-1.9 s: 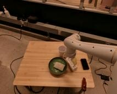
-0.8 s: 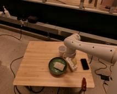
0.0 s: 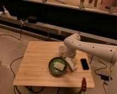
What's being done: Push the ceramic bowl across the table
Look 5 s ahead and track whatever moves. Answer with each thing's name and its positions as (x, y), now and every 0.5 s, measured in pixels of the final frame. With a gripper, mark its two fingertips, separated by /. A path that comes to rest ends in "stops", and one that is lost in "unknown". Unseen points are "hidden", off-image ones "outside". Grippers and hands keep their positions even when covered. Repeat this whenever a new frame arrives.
robot's right gripper: (75, 65)/(65, 58) (75, 65)/(65, 58) (75, 65)/(65, 58) (75, 66)/(65, 58) (75, 68)/(65, 60) (74, 68)/(70, 65) (74, 68)/(70, 65) (74, 73)/(70, 70) (74, 75)/(70, 72) (75, 78)/(71, 75) (75, 78)/(71, 75)

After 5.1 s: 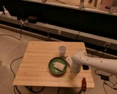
green ceramic bowl: (58, 66) (58, 66) (56, 65) (54, 64) (51, 63) (49, 62) (47, 62) stops
beige sponge: (59, 66) (59, 66) (57, 65) (55, 64) (53, 63) (51, 62) (49, 62) stops
robot's right gripper: (74, 78)/(71, 75) (72, 75)/(69, 73) (69, 73)/(65, 71) (66, 71)/(63, 69) (64, 69)/(60, 67) (63, 66)/(59, 64) (59, 64)/(56, 62) (57, 63)/(54, 61) (61, 62)/(57, 60) (63, 67)/(60, 65) (61, 67)/(57, 65)

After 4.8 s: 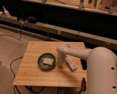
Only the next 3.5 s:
green ceramic bowl: (47, 62) (46, 61) (45, 61) (44, 61) (43, 61) (41, 60) (39, 60) (39, 60)
beige sponge: (48, 62) (48, 61) (47, 61) (46, 61) (45, 61) (43, 60) (41, 60) (40, 60)
robot's right gripper: (62, 67)/(58, 65) (60, 66)/(56, 64) (60, 64)/(56, 62) (59, 65)/(55, 63) (57, 65)/(53, 63) (55, 64)/(51, 62) (51, 60)/(48, 59) (49, 59)/(45, 57)

